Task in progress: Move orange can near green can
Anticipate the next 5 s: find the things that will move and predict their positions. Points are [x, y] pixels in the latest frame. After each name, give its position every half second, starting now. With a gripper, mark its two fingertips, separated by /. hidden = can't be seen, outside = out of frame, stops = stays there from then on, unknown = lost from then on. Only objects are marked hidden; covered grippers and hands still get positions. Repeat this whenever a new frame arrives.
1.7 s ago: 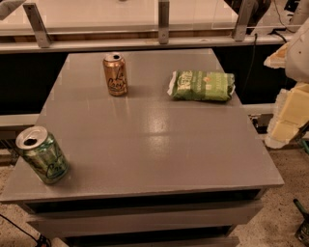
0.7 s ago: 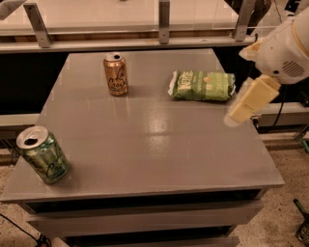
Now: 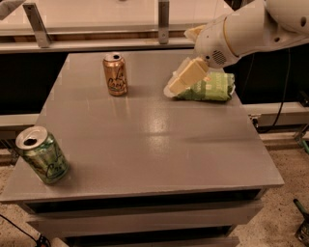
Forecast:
orange soda can: [116, 75] [116, 75] [116, 75] [116, 75] [116, 75] [116, 75] [116, 75] [119, 73] [120, 73] [116, 76] [112, 84]
robot gripper: [167, 93]/[186, 33] [153, 84]/[172, 29] [139, 75]/[158, 25] [122, 77]/[139, 30] [112, 83]/[127, 39] [105, 84]/[117, 45] [103, 80]/[111, 51] [106, 74]/[110, 54] [107, 74]/[109, 54] [105, 77]/[105, 56] [100, 88]/[97, 67]

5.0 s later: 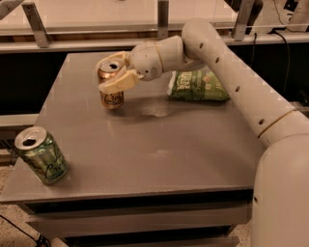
orange soda can: [112, 84] [102, 104] [97, 115] [94, 122] [93, 125] [89, 128] [78, 133] [77, 132] [80, 134] [79, 137] [78, 139]
robot gripper: [100, 88]/[97, 67] [91, 110]/[84, 87] [86, 122]/[77, 99] [84, 129]/[73, 106] [82, 132]/[71, 109] [78, 135]/[67, 112] [66, 145]/[53, 119] [63, 145]/[51, 118] [66, 147]/[57, 118] [64, 148]/[56, 120] [63, 151]/[55, 122]

